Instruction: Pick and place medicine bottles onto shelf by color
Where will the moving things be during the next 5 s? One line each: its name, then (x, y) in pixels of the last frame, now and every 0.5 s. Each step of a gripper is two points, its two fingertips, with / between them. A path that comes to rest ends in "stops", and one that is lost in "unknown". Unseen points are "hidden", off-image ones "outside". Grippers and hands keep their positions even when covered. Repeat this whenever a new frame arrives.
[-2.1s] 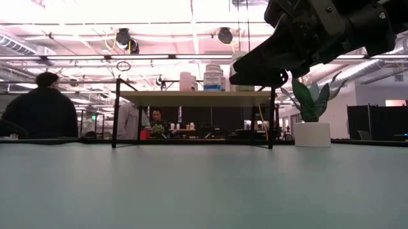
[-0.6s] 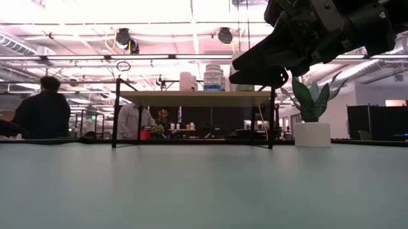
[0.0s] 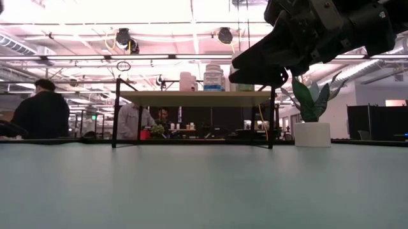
amber pill bottle: hidden (74, 50) (135, 50) (157, 76) (164, 81) (168, 58) (182, 11) (204, 1) (215, 13) (219, 16) hidden
robot's left gripper: outside (36, 44)/(31, 39) (136, 43)/(142, 40) (151, 68)/(160, 66) (159, 82)/(167, 81) (155, 60)/(161, 58) (171, 14)/(169, 3) outside (201, 22)/(194, 14) (205, 19)/(199, 11) outside
robot's right gripper: (231, 65)/(229, 80) (231, 65)/(229, 79) (236, 77)/(233, 89) (236, 81)/(234, 92) (241, 97)/(240, 106) (239, 90)/(238, 100) outside/(230, 19) outside/(229, 3) outside/(220, 38) (224, 8)/(220, 32) outside/(226, 2)

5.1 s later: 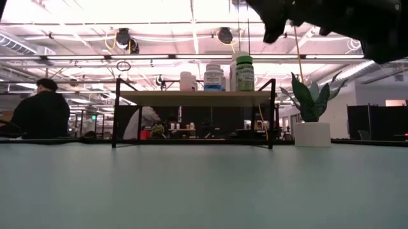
robot's left gripper: outside outside outside outside outside outside outside outside outside outside (167, 44)/(175, 42)
robot's right gripper: outside outside outside outside outside outside outside outside outside outside/(246, 19) outside/(246, 19)

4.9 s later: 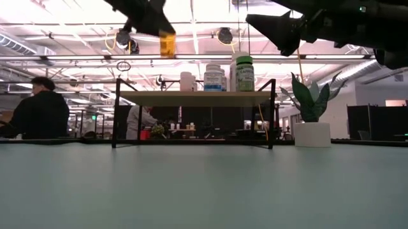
amber pill bottle: (168, 44) (167, 64) (167, 84) (167, 86) (168, 87) (169, 87) (169, 87) (169, 87) (170, 88) (169, 88) (175, 88)
robot's left gripper: (168, 35)/(175, 32) (165, 61)/(173, 58) (167, 80)/(174, 78) (166, 79)/(174, 77) (168, 84)/(176, 81) (169, 82)/(176, 79) (168, 82)/(177, 79) (168, 82)/(176, 79) (167, 78)/(178, 74) (165, 80)/(174, 79) (159, 81)/(168, 83)
robot's right gripper: outside/(246, 19) outside/(245, 23) outside/(244, 25) stops

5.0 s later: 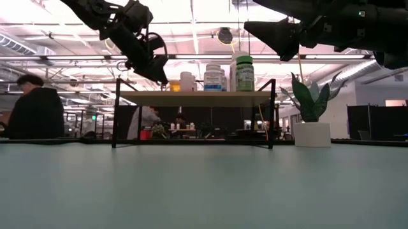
robot's left gripper: (159, 81)/(168, 83) (159, 79)/(169, 81) (154, 56)/(163, 53) (145, 48)/(146, 42) (119, 19)/(119, 19) (113, 49)/(113, 49) (106, 47)/(106, 47) (103, 39)/(103, 39) (103, 38)/(103, 38) (92, 41)/(92, 41) (92, 51)/(92, 51)
robot's right gripper: outside/(244, 27) outside/(244, 27) (251, 9)/(243, 35) (253, 19)/(249, 27) (302, 2)/(301, 2) (317, 21)/(317, 21) (321, 27)/(321, 27) (325, 45)/(325, 45) (330, 50)/(330, 50) (334, 51)/(334, 51) (334, 59)/(334, 59)

